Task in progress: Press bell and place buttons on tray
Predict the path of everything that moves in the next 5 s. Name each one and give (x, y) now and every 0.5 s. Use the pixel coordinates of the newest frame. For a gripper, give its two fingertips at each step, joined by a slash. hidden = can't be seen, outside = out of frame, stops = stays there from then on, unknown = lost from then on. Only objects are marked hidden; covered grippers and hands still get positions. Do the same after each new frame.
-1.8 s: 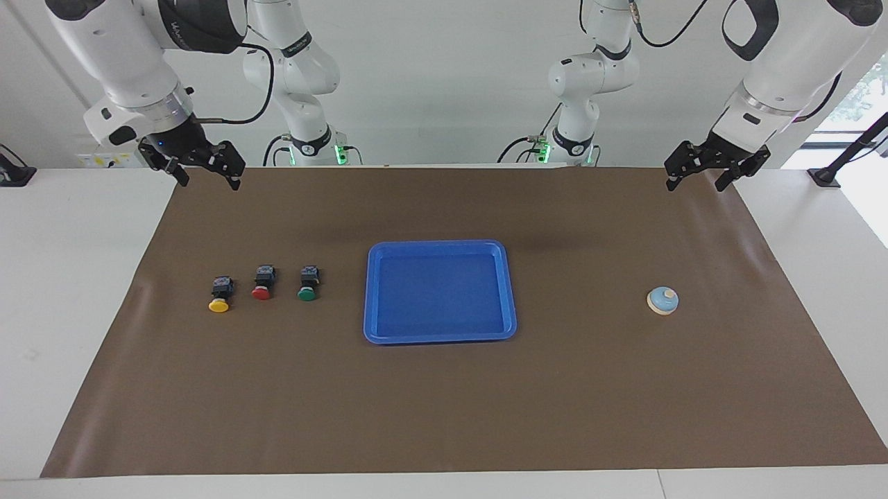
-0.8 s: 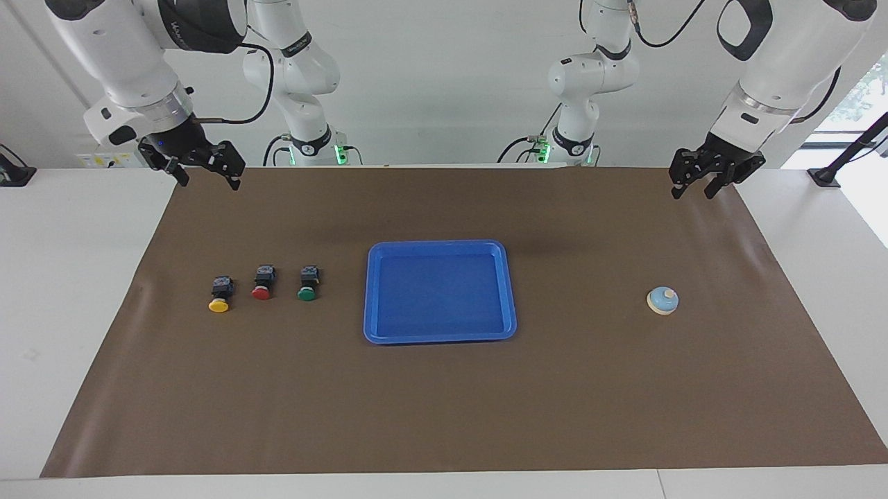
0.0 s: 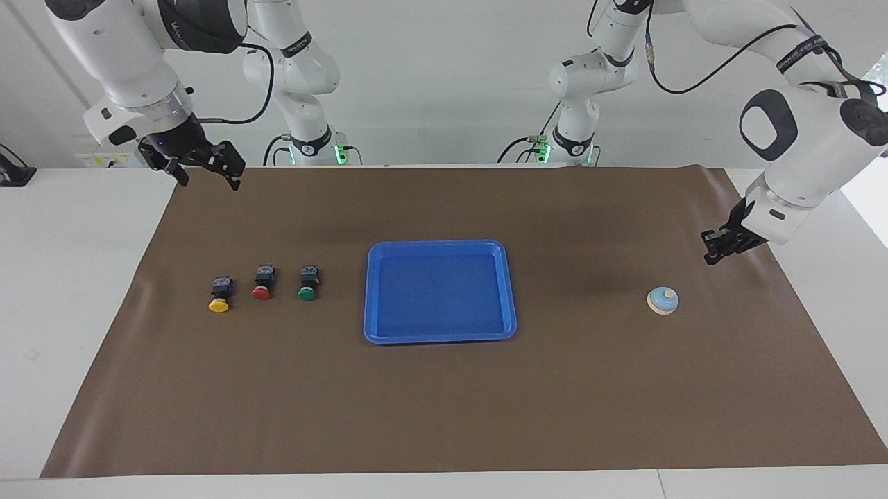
robot's left gripper: (712, 262)/(713, 262) (682, 287)/(682, 287) (671, 289)/(671, 289) (671, 288)/(671, 288) (671, 263)/(688, 263) (660, 211)/(705, 211) (656, 205)/(701, 205) (659, 195)/(704, 195) stops
robot's right gripper: (186, 182)/(234, 186) (186, 182)/(234, 186) (186, 182)/(234, 186) (186, 182)/(234, 186) (186, 182)/(234, 186) (186, 182)/(234, 186) (186, 182)/(234, 186) (187, 181)/(235, 185) (183, 178)/(230, 182) (122, 181)/(168, 187) (116, 230)/(157, 234)

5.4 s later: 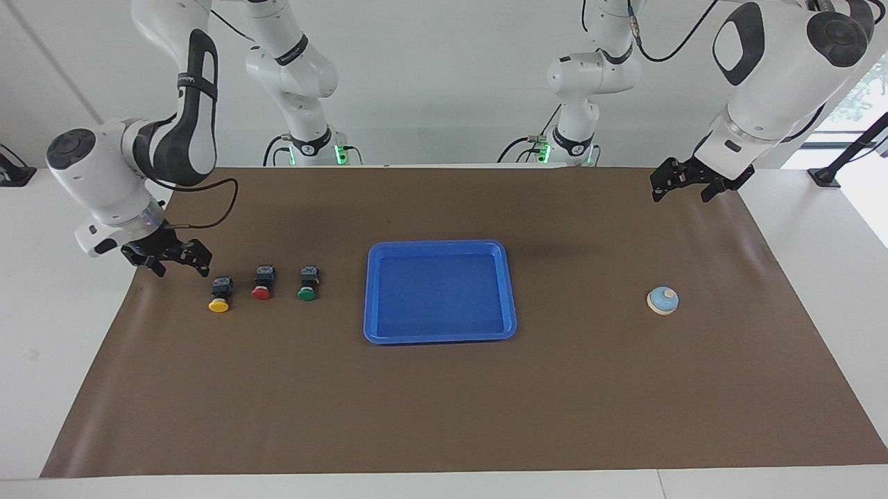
yellow push button: (221, 294) (221, 294) (221, 294) (221, 294) (221, 294) (217, 295) (290, 300) (373, 308) (397, 300) (405, 296) (407, 295)
robot's right gripper: (162, 273)/(203, 274) (182, 280)/(222, 277) (193, 286)/(232, 283) (204, 288)/(239, 285) (213, 290)/(230, 289) (206, 289)/(223, 288) (302, 294)/(319, 295) (385, 304)/(401, 306) (394, 296)/(409, 298) (393, 287)/(418, 291) (280, 282)/(320, 287)

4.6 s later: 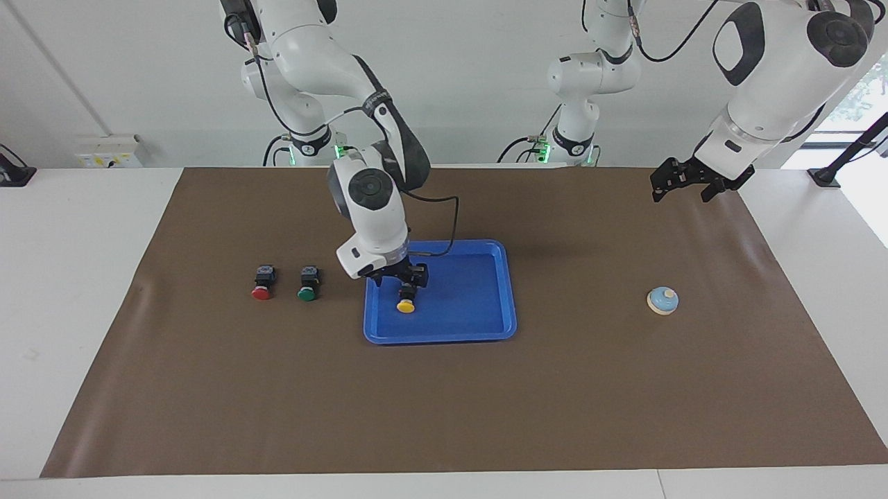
red push button: (264, 283) (264, 283) (264, 283) (264, 283) (264, 283) (265, 283) (277, 282) (371, 287) (429, 295) (436, 298) (437, 298)
robot's right gripper: (382, 285)/(413, 291) (256, 282)/(296, 287) (250, 284)/(288, 286) (239, 278)/(276, 279) (246, 279)/(282, 279) (256, 281)/(272, 282) (278, 276)/(296, 277) (384, 282)/(401, 284) (426, 294)/(443, 296) (428, 291)/(444, 293) (420, 285)/(450, 289)

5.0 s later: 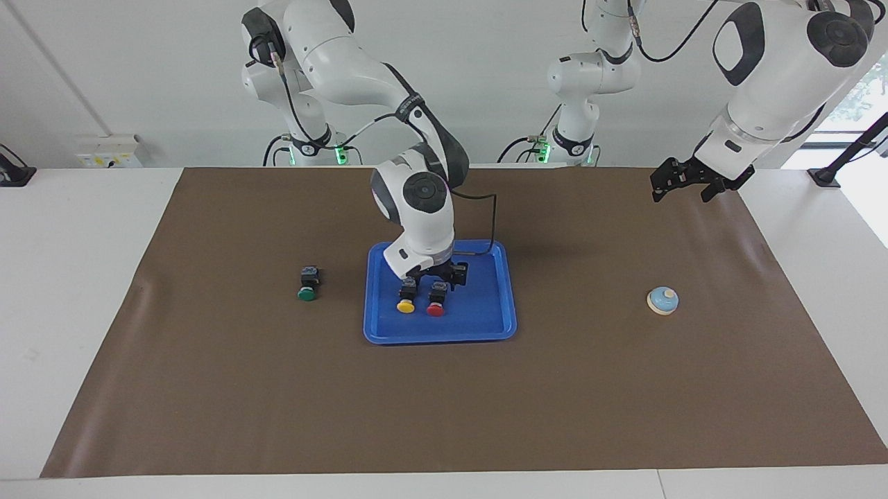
green push button: (308, 283) (308, 283) (308, 283) (308, 283) (308, 283) (308, 283) (336, 280) (398, 277) (473, 291) stops
robot's right gripper: (419, 283)/(450, 288) (356, 275)/(397, 283) (310, 279)/(348, 284) (290, 280)/(327, 277) (291, 278)/(327, 276) (299, 279)/(321, 279) (319, 279)/(335, 281) (402, 271)/(419, 274) (465, 285)/(482, 288) (457, 287)/(485, 292) (413, 274)/(452, 282)

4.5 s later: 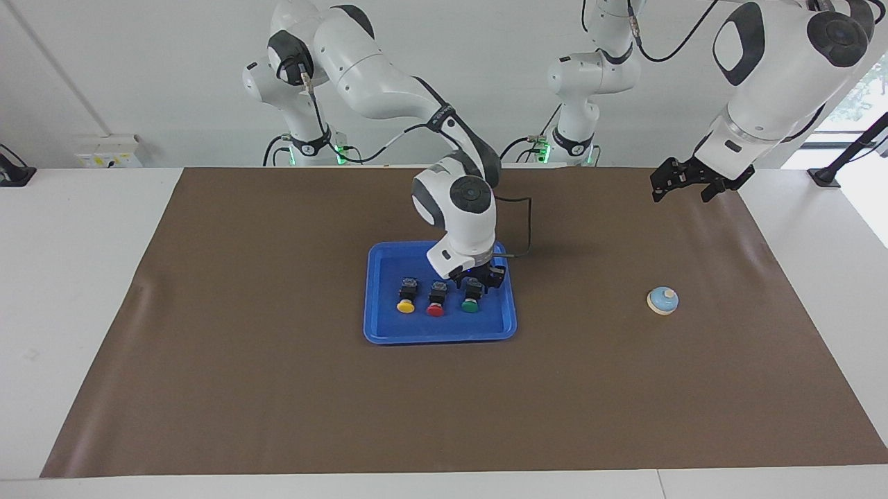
robot's left gripper: (659, 196)/(705, 196) (659, 196)/(705, 196) (659, 196)/(705, 196) (659, 196)/(705, 196) (659, 196)/(705, 196) (659, 196)/(705, 196) (659, 196)/(704, 196) (678, 209)/(703, 207) (702, 230)/(702, 230) (681, 271)/(682, 271) (670, 281)/(671, 281)
robot's right gripper: (458, 287)/(485, 292) (417, 275)/(456, 283) (309, 250)/(354, 255) (234, 218)/(281, 221) (185, 209)/(232, 211) (185, 204)/(231, 207) (185, 197)/(233, 200) stops

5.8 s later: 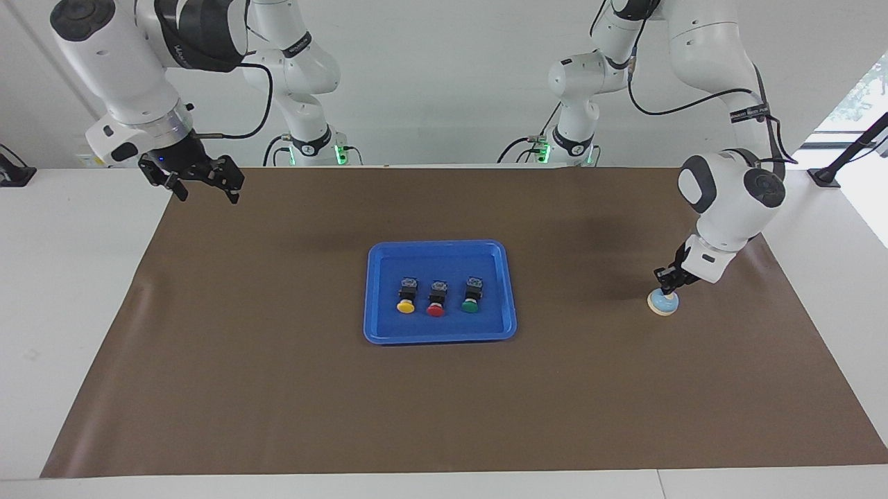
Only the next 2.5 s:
robot's left gripper: (668, 289)/(668, 289) (671, 280)/(683, 278) (655, 235)/(694, 231) (655, 207)/(696, 204) stops

